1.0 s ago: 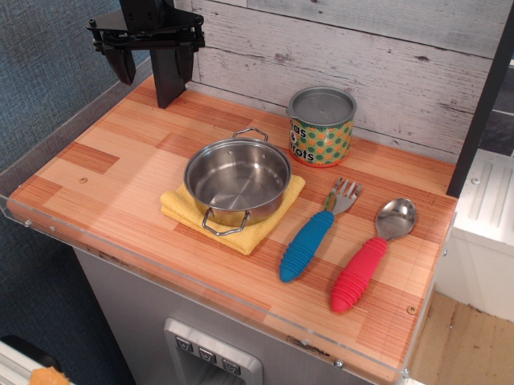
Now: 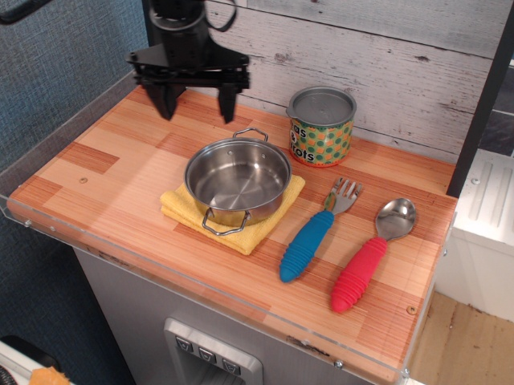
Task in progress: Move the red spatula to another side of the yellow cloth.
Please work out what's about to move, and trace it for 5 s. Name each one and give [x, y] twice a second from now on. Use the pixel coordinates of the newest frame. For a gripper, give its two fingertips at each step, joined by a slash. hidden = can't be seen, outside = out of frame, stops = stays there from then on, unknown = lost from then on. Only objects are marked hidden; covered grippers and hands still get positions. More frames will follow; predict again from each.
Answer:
red-handled spoon: [373, 256] [373, 256] [373, 256] [373, 256] [373, 256] [373, 256] [373, 256] [363, 237] [353, 217] [282, 178] [218, 147]
black robot gripper: [167, 120]/[227, 123] [230, 129]/[292, 138] [294, 159]/[356, 176] [326, 194]/[386, 217] [337, 212]/[391, 236] [347, 230]/[395, 254] [358, 249]/[399, 273] [350, 230]/[385, 247] [342, 212]/[370, 222] [273, 175]/[299, 185] [208, 146]/[233, 154]

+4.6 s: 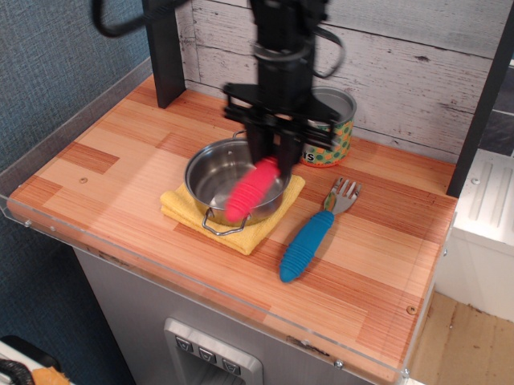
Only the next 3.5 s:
red-handled spoon: [268, 170] [205, 141] [161, 132] [152, 148] [148, 159] [147, 165] stops
black robot gripper: [259, 168]/[284, 177] [195, 140]/[220, 149] [151, 132]/[175, 139] [141, 147]/[164, 155] [137, 157]/[159, 165] [137, 164]/[159, 172] [133, 161]/[165, 171] [125, 147]/[171, 160]

